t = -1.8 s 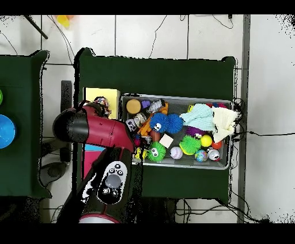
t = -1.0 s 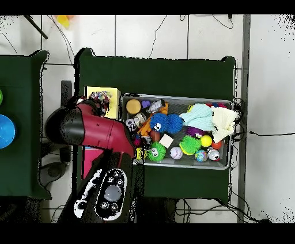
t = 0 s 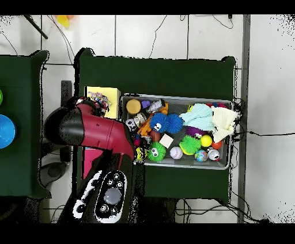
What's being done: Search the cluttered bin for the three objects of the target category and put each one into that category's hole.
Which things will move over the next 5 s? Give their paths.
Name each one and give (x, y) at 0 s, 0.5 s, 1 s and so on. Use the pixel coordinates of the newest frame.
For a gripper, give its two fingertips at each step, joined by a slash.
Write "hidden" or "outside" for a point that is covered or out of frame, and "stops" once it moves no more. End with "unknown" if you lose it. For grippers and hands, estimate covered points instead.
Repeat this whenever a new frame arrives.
gripper: (95, 98)/(105, 102) (100, 101)/(102, 102) (101, 102)/(101, 102) (103, 105)/(103, 105) (106, 108)/(106, 108) (106, 108)/(106, 108) (107, 108)/(107, 108) (103, 107)/(103, 107) (101, 103)/(101, 103) (100, 101)/(100, 101) (106, 103)/(106, 103)

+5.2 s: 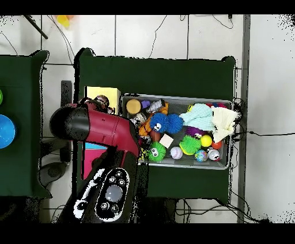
gripper: (107, 103)/(107, 103) (106, 103)/(106, 103) (109, 101)/(109, 101) (111, 101)/(111, 101) (111, 100)/(111, 100) (111, 99)/(111, 99) (111, 97)/(111, 97) stops

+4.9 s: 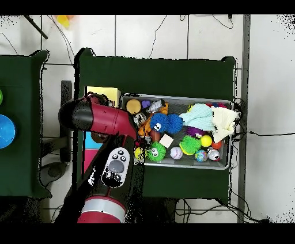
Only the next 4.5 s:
gripper: (108, 97)/(108, 97) (111, 98)/(111, 98) (111, 98)/(111, 98) (108, 96)/(108, 96) (102, 97)/(102, 97) (101, 94)/(101, 94) (101, 94)/(101, 94) (106, 101)/(106, 101) (141, 108)/(141, 108) (156, 115)/(156, 115)

